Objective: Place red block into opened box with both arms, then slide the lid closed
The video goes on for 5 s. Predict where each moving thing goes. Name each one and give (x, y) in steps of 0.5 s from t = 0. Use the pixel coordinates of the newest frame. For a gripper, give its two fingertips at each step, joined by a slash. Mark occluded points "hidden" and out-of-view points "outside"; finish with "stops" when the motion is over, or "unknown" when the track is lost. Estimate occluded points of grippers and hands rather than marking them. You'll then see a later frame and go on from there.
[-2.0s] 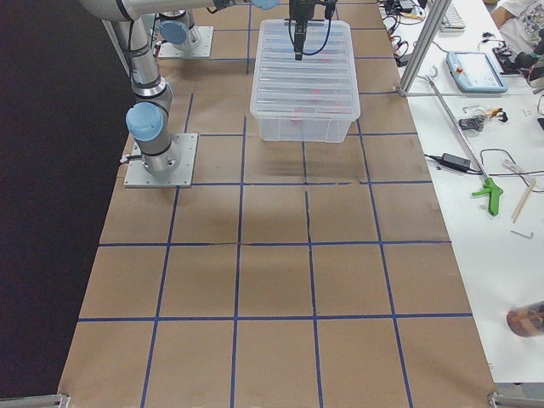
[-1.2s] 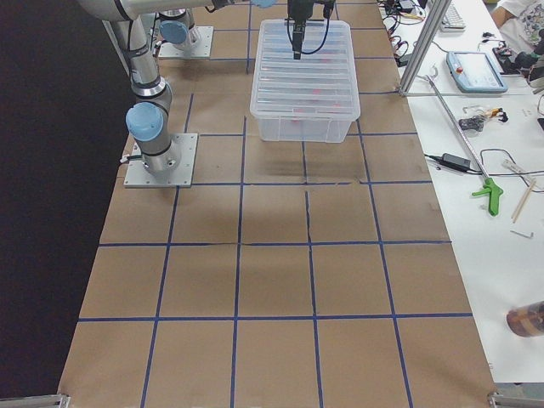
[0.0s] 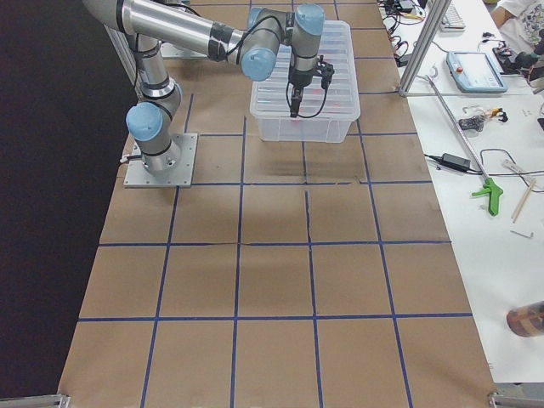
clear plastic box lid: (305, 67) (305, 68) (306, 69) (306, 74) (307, 82) (306, 89) (306, 97) (305, 103) stops
robot's left gripper: outside outside outside outside outside outside outside outside outside outside (314, 24)/(297, 25)
robot's right gripper: (296, 100)/(293, 118) (293, 110)/(293, 127) (292, 115)/(293, 132) (294, 121)/(297, 138) (295, 131)/(297, 149) (294, 142)/(294, 160) (292, 151)/(292, 170) (290, 156)/(290, 176) (299, 138)/(298, 158) (308, 87)/(307, 105) (300, 54)/(300, 70)

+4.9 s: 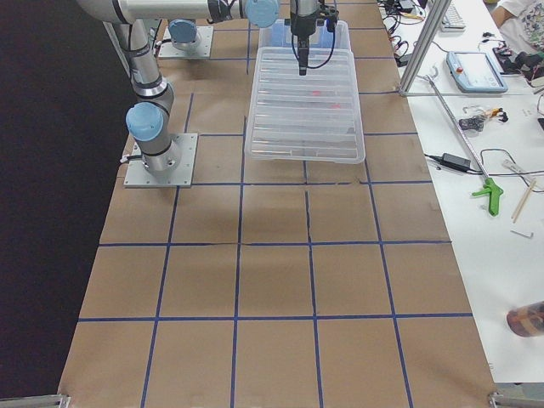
robot's left gripper: (315, 21)/(298, 22) (312, 34)/(296, 34) (309, 36)/(299, 35) (308, 25)/(301, 25) (302, 3)/(295, 3) (303, 8)/(296, 9) (305, 27)/(297, 27) (305, 48)/(298, 49) (306, 61)/(298, 61) (310, 59)/(296, 59) (310, 37)/(292, 37)

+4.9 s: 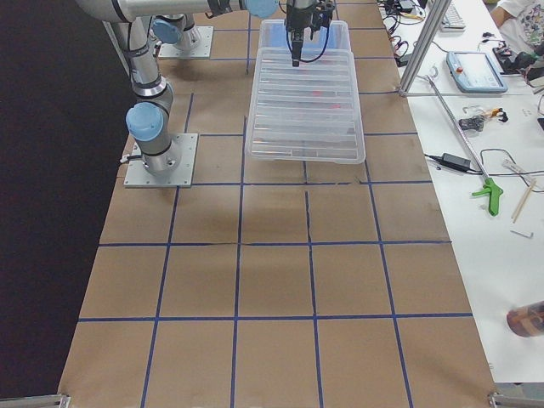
clear plastic box lid: (305, 103) (305, 103) (305, 103) (305, 103) (305, 103) (305, 103) (305, 102) (304, 98) (305, 91) (306, 85) (306, 79)
robot's left gripper: (310, 41)/(293, 41) (308, 14)/(291, 16) outside outside outside stops
robot's right gripper: (297, 49)/(296, 66) (298, 51)/(297, 68) (305, 80)/(304, 100) (303, 128)/(302, 151) (303, 168)/(301, 192) (297, 173)/(294, 196) (290, 162)/(286, 184) (290, 153)/(286, 174) (291, 147)/(289, 168) (292, 140)/(291, 160) (293, 133)/(293, 152)

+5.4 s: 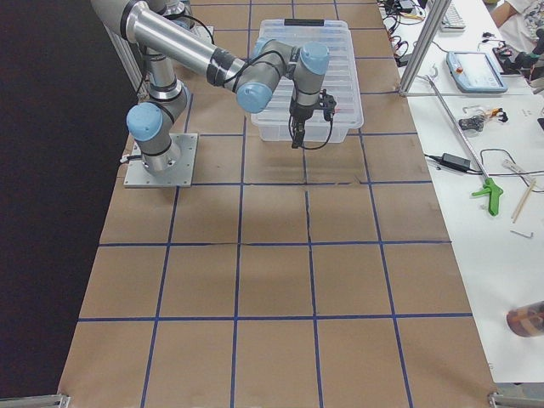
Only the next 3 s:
robot's right gripper: (295, 126)/(295, 146) (294, 118)/(295, 138) (301, 113)/(302, 132) (308, 81)/(309, 100) (302, 47)/(301, 64) stops

